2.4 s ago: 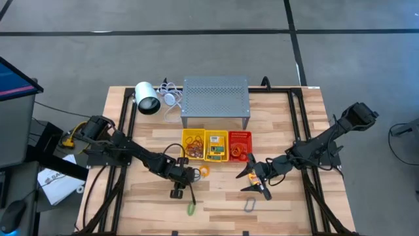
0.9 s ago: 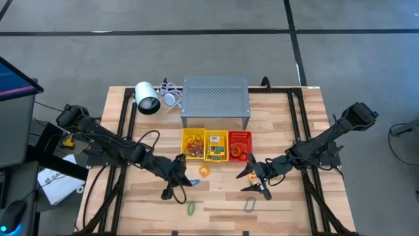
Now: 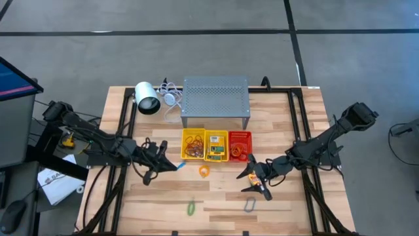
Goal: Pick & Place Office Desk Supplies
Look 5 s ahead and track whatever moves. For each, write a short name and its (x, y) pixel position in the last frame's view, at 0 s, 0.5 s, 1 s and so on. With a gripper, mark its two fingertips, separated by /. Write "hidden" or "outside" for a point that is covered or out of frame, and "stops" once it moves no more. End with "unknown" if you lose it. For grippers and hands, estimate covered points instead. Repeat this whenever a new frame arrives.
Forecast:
blue rubber band: (181, 166) (184, 161) (192, 155) (195, 153) stops
robot's left gripper: (177, 169)/(177, 169) (182, 165)/(182, 165) (191, 160)/(191, 160) (193, 156)/(193, 156) (193, 154)/(193, 154) (193, 152)/(193, 154) (197, 150)/(197, 155) (197, 177)/(196, 184) (197, 193)/(194, 199) (193, 198)/(190, 205) (193, 201)/(190, 207)

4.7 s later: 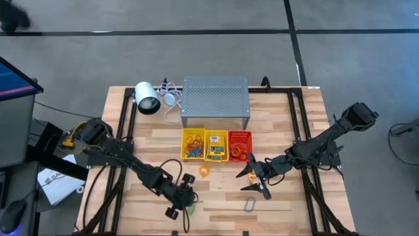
green hair tie: (191, 208) (191, 208) (191, 208) (191, 208) (191, 208) (191, 208) (191, 206) (192, 202) hidden (214, 177) (218, 167)
robot's left gripper: (193, 199)/(190, 206) (195, 202)/(192, 208) (193, 198)/(191, 204) (193, 197)/(192, 203) (192, 198)/(191, 205) (193, 200)/(192, 205) (193, 201)/(192, 203) (195, 202)/(195, 202) (201, 197)/(201, 197) (211, 180)/(211, 180) (219, 163)/(219, 163)
robot's right gripper: (240, 190)/(236, 178) (240, 190)/(236, 178) (240, 190)/(236, 178) (240, 190)/(236, 178) (240, 190)/(236, 178) (240, 190)/(236, 178) (240, 190)/(236, 178) (240, 190)/(236, 178) (240, 190)/(236, 178) (228, 188)/(225, 176) (219, 178)/(217, 167)

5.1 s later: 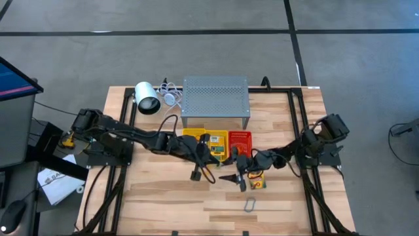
green hair tie: (219, 165) (219, 165) (219, 167) (217, 168) (226, 160) (235, 153) (247, 139) (247, 138) hidden hidden hidden
robot's left gripper: (219, 163)/(219, 163) (220, 163)/(220, 163) (220, 163)/(220, 163) (220, 162)/(220, 164) (219, 156)/(217, 164) (207, 157)/(205, 166) (201, 167)/(199, 176) (198, 171)/(196, 179) stops
robot's right gripper: (218, 177)/(216, 166) (216, 175)/(214, 165) (215, 172)/(215, 169) (215, 171)/(215, 170) (215, 171)/(215, 171) (230, 159)/(230, 158) (246, 140)/(246, 139) (243, 142)/(243, 141) (239, 150)/(239, 149) (238, 151)/(238, 149) (239, 155)/(240, 149)

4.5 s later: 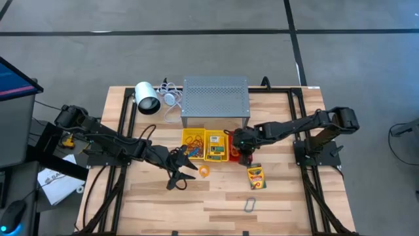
orange hair tie: (204, 171) (204, 171) (204, 171) (204, 171) (204, 171) (204, 171) (204, 171) hidden hidden hidden (209, 180)
robot's left gripper: (198, 170)/(195, 179) (198, 170)/(195, 179) (198, 170)/(195, 179) (197, 172)/(195, 180) (201, 172)/(199, 179) (202, 174)/(199, 181) (202, 172)/(200, 177) (202, 170)/(200, 175) (200, 171)/(199, 175) (201, 174)/(200, 175) (205, 181)/(205, 182)
robot's right gripper: (238, 151)/(238, 149) (239, 155)/(240, 149) (235, 152)/(235, 143) (234, 179)/(230, 168) (230, 185)/(228, 175) (231, 189)/(228, 179) stops

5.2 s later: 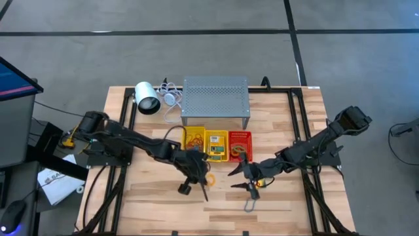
orange hair tie: (209, 180) (212, 183) (213, 183) (214, 184) (214, 185) (215, 185) (215, 184) (221, 176) (235, 156) (237, 149) (236, 146)
robot's left gripper: (206, 183)/(206, 184) (208, 187)/(208, 187) (209, 186)/(209, 187) (209, 188)/(209, 188) (210, 187)/(209, 187) (210, 186)/(210, 187) (212, 183)/(210, 187) (211, 178)/(206, 186) (202, 173)/(198, 180) (198, 177)/(194, 184) (197, 180)/(194, 186)
robot's right gripper: (231, 187)/(228, 177) (227, 182)/(225, 171) (220, 183)/(218, 172) (216, 185)/(214, 174) (214, 187)/(212, 178) (213, 185)/(212, 181) (213, 183)/(213, 182) (220, 179)/(220, 177) (237, 156)/(237, 154) (241, 141)/(241, 140) (241, 145)/(241, 144)

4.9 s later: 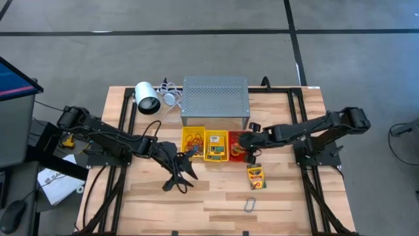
robot's left gripper: (197, 180)/(193, 186) (198, 180)/(194, 186) (199, 178)/(195, 184) (201, 175)/(197, 182) (204, 174)/(200, 181) (209, 177)/(206, 184) stops
robot's right gripper: (241, 144)/(241, 143) (241, 147)/(241, 145) (242, 147)/(243, 140) (242, 163)/(242, 154) (251, 192)/(249, 183) (253, 202)/(252, 193) (252, 203)/(251, 195) (251, 202)/(251, 195) (251, 200)/(250, 195) (251, 198)/(250, 197) (251, 199)/(251, 199)

